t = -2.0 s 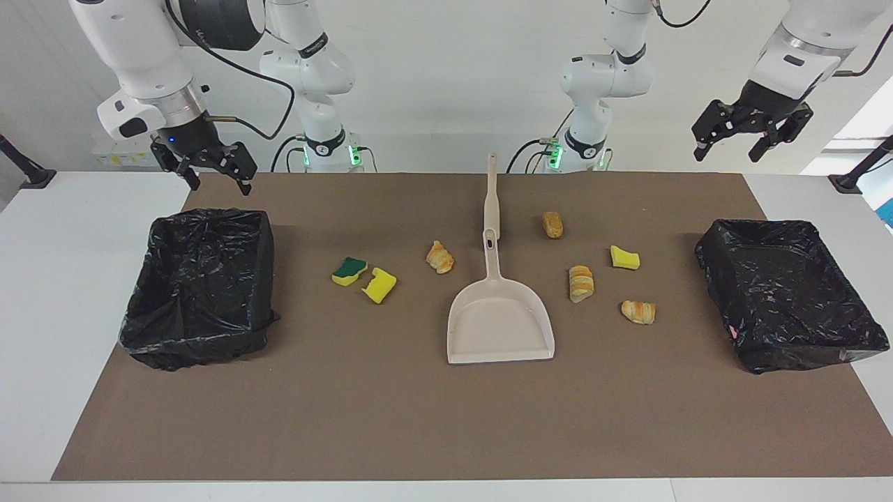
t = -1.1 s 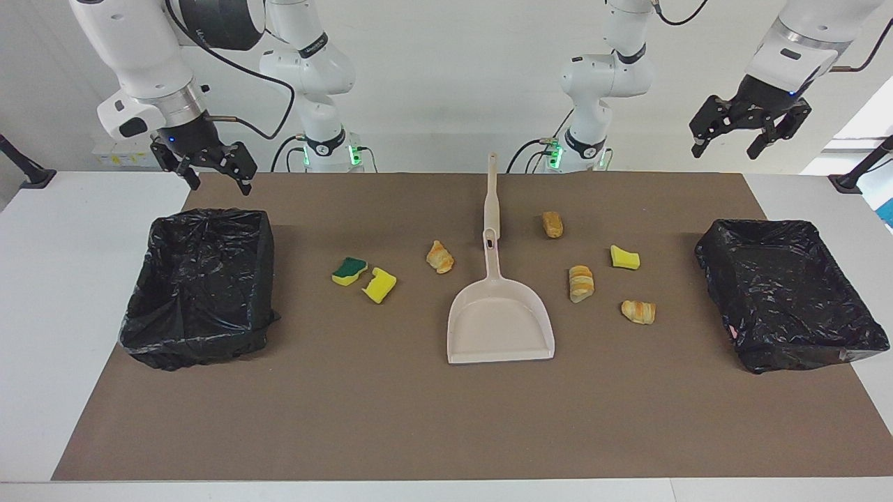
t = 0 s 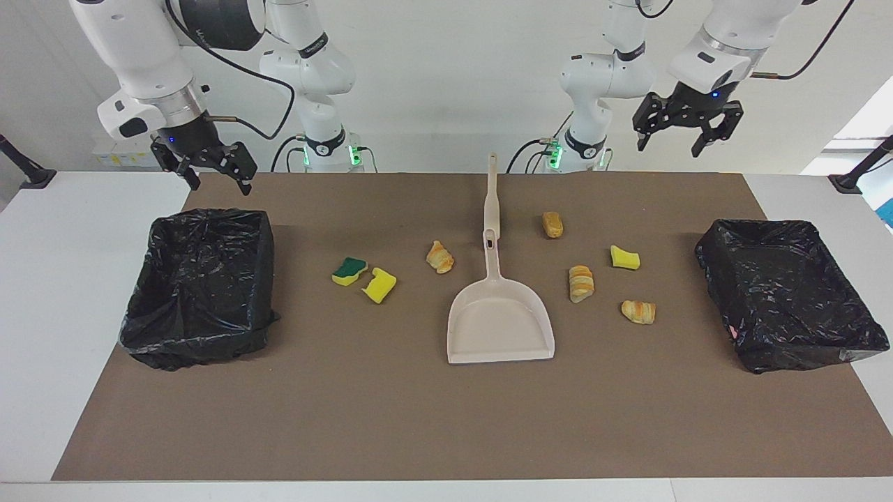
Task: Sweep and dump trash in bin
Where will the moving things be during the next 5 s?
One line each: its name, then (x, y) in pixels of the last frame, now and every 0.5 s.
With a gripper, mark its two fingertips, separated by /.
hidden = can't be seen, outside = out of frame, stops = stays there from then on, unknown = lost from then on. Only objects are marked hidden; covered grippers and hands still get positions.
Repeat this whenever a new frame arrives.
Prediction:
beige hand brush: (491, 206) (491, 206) (491, 206) (491, 206) (491, 210) (496, 214) (553, 215) (546, 207) (544, 203) (584, 233) (610, 243)
brown bread roll: (553, 224) (553, 224) (553, 224) (553, 224) (553, 224) (553, 224) (553, 224) (554, 224) (559, 224) (596, 228) (593, 234)
large striped bread piece: (580, 283) (580, 283) (580, 283) (580, 283) (580, 283) (580, 283) (580, 283) (580, 283) (581, 285) (586, 298) (586, 309)
robot's left gripper: (643, 148)/(694, 153) (573, 152)/(616, 160) (517, 166)/(554, 174) (484, 169)/(514, 175) (486, 180)/(506, 184) (497, 186)/(506, 187) (557, 178)/(568, 178) (548, 164)/(558, 166) (549, 170)/(558, 171) (588, 205)/(598, 206) (603, 205)/(614, 206)
robot's right gripper: (198, 187)/(246, 192) (198, 187)/(246, 192) (198, 187)/(246, 192) (198, 187)/(246, 192) (198, 187)/(246, 192) (198, 187)/(246, 192) (212, 191)/(261, 192) (309, 243)/(355, 239) (385, 265)/(427, 260) (446, 253)/(485, 251) (466, 260)/(501, 258)

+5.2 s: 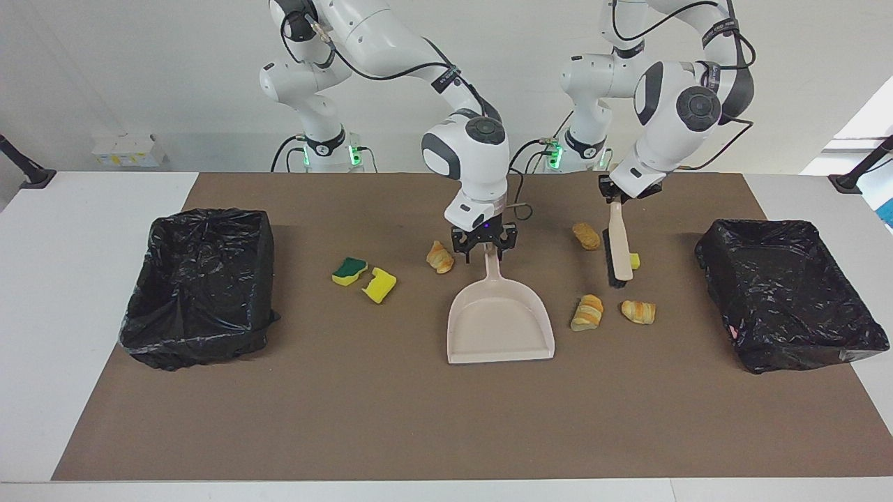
beige dustpan: (498, 314) (491, 317) (472, 323) (443, 321) (438, 318) (431, 297) (440, 295) (465, 290) (456, 285) stops
beige hand brush: (617, 243) (658, 233) (656, 240) (612, 245) (603, 247) (661, 296) (643, 294) (593, 279) (606, 264) stops
brown bread roll: (586, 236) (562, 244) (564, 244) (564, 244) (560, 243) (560, 243) (557, 241) (550, 237) stops
large striped bread piece: (586, 312) (586, 312) (586, 312) (586, 312) (586, 312) (586, 312) (579, 308) (560, 296) stops
small striped bread piece: (638, 311) (638, 311) (638, 311) (638, 311) (638, 311) (638, 311) (622, 300) (583, 273) (574, 274) stops
small yellow sponge piece: (625, 258) (625, 258) (625, 258) (591, 257) (581, 258) (582, 259) (577, 257) (564, 253) (555, 252) stops
robot's left gripper: (613, 200)/(623, 200) (644, 197)/(654, 196) (623, 211)/(633, 210) (598, 211)/(608, 212) (644, 239)/(655, 240) (675, 275)/(687, 279) (657, 270)/(667, 275) (607, 244)/(616, 248) (607, 223)/(618, 225) (601, 216)/(612, 213) (579, 239)/(589, 238)
robot's right gripper: (470, 262)/(497, 260) (473, 265)/(486, 264) (429, 267)/(442, 265) (389, 275)/(400, 268) (374, 278)/(381, 267) (378, 278)/(381, 267) (398, 291)/(399, 280) (408, 291)/(409, 280) (399, 284)/(399, 273) (397, 286)/(396, 275) (398, 278)/(397, 267)

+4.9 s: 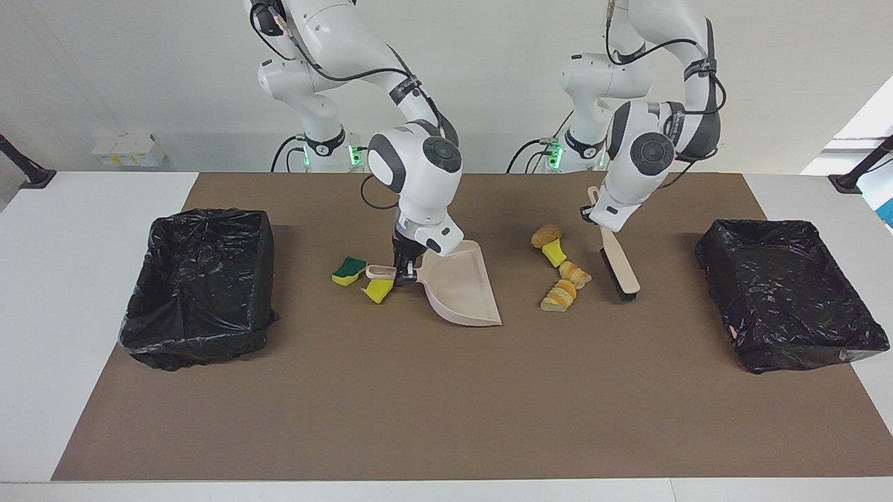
beige dustpan: (455, 280) (455, 276) (463, 276) (461, 280) (458, 272) (460, 262) (465, 260) (470, 261) (470, 264) (465, 267) (468, 260)
beige hand brush: (615, 255) (586, 275) (492, 250) (515, 231) (554, 201) (566, 203) (558, 233) (536, 245) (511, 246) (514, 231) (545, 204)
brown bread roll: (546, 236) (544, 234) (541, 227) (540, 226) (540, 226) (539, 226) (531, 226) stops
large striped bread piece: (558, 296) (557, 297) (453, 268) (449, 272) (446, 265) (450, 254) stops
small striped bread piece: (573, 275) (561, 275) hidden (504, 263) (508, 266) (508, 266) (512, 262) (504, 257) (485, 262) (480, 263) (480, 256)
small yellow sponge piece: (554, 252) (548, 251) (535, 245) (534, 245) (534, 245) (534, 245) (533, 245) (511, 243) (486, 242) (480, 241) (480, 235)
robot's left gripper: (586, 235)/(596, 233) (537, 233)/(547, 234) (494, 215)/(503, 217) (503, 195)/(514, 195) (528, 168)/(537, 164) (540, 172)/(548, 168) (533, 204)/(542, 201) (516, 220)/(525, 218) (492, 215)/(501, 215) (504, 184)/(514, 183) (516, 171)/(525, 167)
robot's right gripper: (398, 280)/(396, 269) (403, 276)/(403, 265) (406, 276)/(406, 265) (399, 283)/(399, 272) (401, 275)/(399, 263) (407, 260)/(406, 249) stops

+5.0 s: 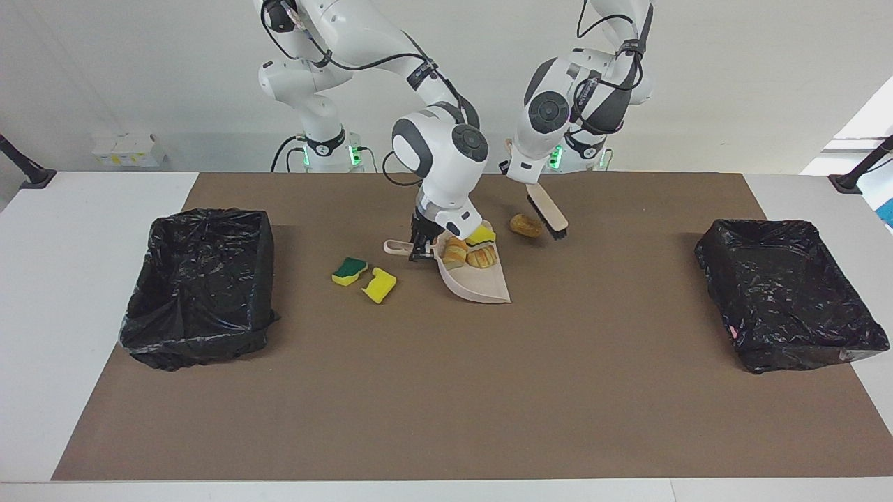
beige dustpan: (467, 261) (469, 256) (469, 252) (463, 257) (463, 269) (469, 276) (469, 276) (425, 271) (372, 264) (242, 260) (179, 254)
beige hand brush: (544, 205) (548, 202) (543, 213) (511, 249) (500, 256) (501, 251) (512, 237) (512, 213) (509, 188) (501, 194) (498, 195)
brown bread roll: (526, 224) (526, 224) (525, 224) (490, 253) (484, 266) (481, 276) (458, 284) (413, 280) (359, 276) (228, 273) (179, 271)
large striped bread piece: (455, 252) (456, 248) (456, 244) (447, 248) (446, 262) (455, 266) (458, 265) (415, 259) (363, 253) (236, 249) (181, 245)
small striped bread piece: (480, 257) (483, 252) (481, 247) (469, 252) (466, 266) (473, 273) (484, 277) (443, 272) (394, 265) (269, 261) (219, 262)
small yellow sponge piece: (480, 236) (481, 229) (480, 225) (474, 229) (473, 241) (478, 247) (484, 248) (444, 241) (394, 233) (268, 231) (215, 230)
robot's left gripper: (515, 172)/(524, 168) (513, 184)/(521, 179) (491, 213)/(498, 209) (478, 223)/(486, 221) (475, 226)/(484, 225) (480, 216)/(490, 216) (494, 203)/(504, 203) (511, 175)/(521, 174) (501, 156)/(510, 156) (490, 163)/(499, 163) (486, 164)/(495, 163)
robot's right gripper: (413, 261)/(412, 250) (415, 253)/(414, 243) (413, 254)/(412, 243) (406, 262)/(405, 252) (406, 273)/(406, 262) (411, 277)/(411, 266) (410, 279)/(411, 268) (384, 282)/(384, 271) (304, 270)/(306, 257) (166, 260)/(171, 247) (87, 243)/(92, 229)

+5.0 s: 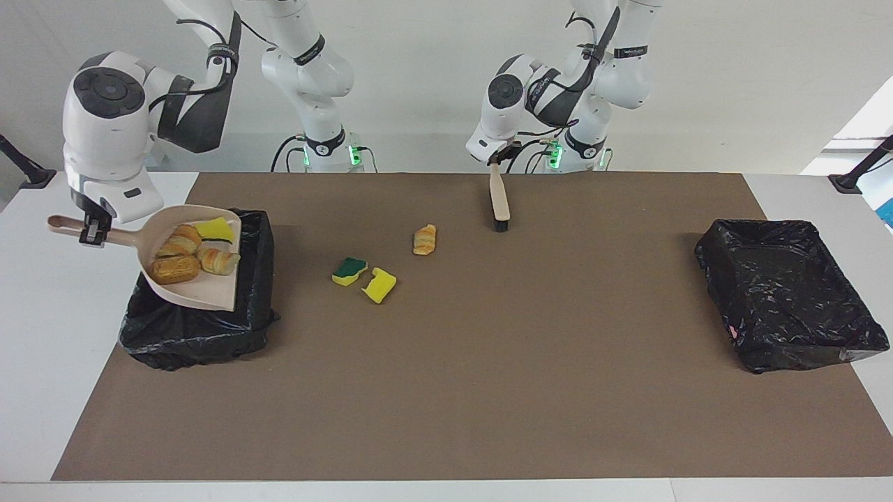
beige dustpan: (181, 255) (160, 248) (141, 241) (185, 244) (238, 256) (354, 285) (410, 294) (456, 309) (501, 332) stops
brown bread roll: (176, 269) (203, 289) (220, 301) stops
large striped bread piece: (179, 244) (201, 253) (214, 259) hidden hidden (214, 259) stops
small striped bread piece: (218, 261) (232, 269) (240, 275) (240, 275) hidden (240, 275) stops
robot's left gripper: (486, 164)/(495, 163) (477, 167)/(500, 166) (525, 180)/(564, 179) (610, 163)/(659, 165) (651, 155)/(702, 157) (654, 148)/(705, 152) (672, 149)/(723, 150) stops
robot's right gripper: (93, 244)/(98, 230) (77, 225)/(83, 212) (60, 213)/(66, 200) (133, 228)/(141, 217) (212, 229)/(223, 219) (312, 236)/(325, 230) (407, 237)/(421, 235) (476, 269)/(489, 269) (478, 283)/(511, 281) (444, 243)/(485, 244) (460, 203)/(498, 206)

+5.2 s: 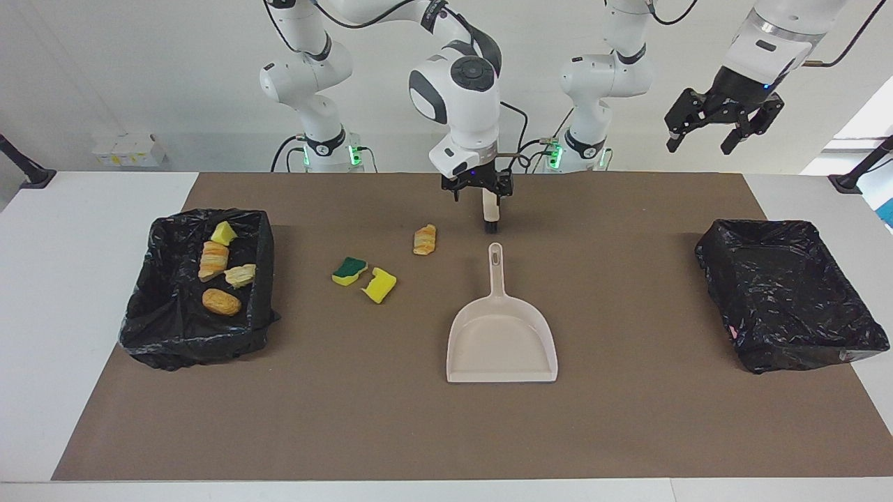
beige dustpan: (501, 332) (501, 332) (501, 332) (501, 332) (501, 332) (501, 332) (501, 332) (501, 332) (505, 331) (513, 310) (523, 298)
beige hand brush: (490, 194) (490, 194) (490, 194) (490, 194) (489, 194) (484, 191) (392, 210) (316, 250) (322, 256) (360, 259) (378, 257)
green-topped yellow sponge: (349, 271) (349, 271) (349, 271) (349, 271) (349, 271) (349, 271) (349, 271) (349, 271) (349, 271) (374, 264) (395, 262)
yellow sponge: (380, 284) (380, 284) (380, 284) (380, 284) (380, 284) (380, 284) (380, 284) (380, 284) (380, 284) (386, 284) (406, 284)
robot's left gripper: (674, 149)/(724, 150) (674, 149)/(724, 150) (674, 149)/(724, 150) (671, 145)/(721, 147) (616, 172)/(665, 174) (530, 234)/(572, 235) (482, 275)/(519, 277) (485, 284)/(512, 286) (508, 284)/(520, 286) (543, 266)/(553, 273) (572, 258)/(578, 268)
robot's right gripper: (460, 200)/(497, 203) (431, 192)/(469, 201) (477, 158)/(512, 162) (481, 161)/(510, 163) (489, 164)/(499, 165) (473, 160)/(482, 162) (389, 172)/(399, 174) (320, 207)/(331, 208) (322, 220)/(332, 220) (354, 225)/(363, 224) (380, 223)/(389, 222)

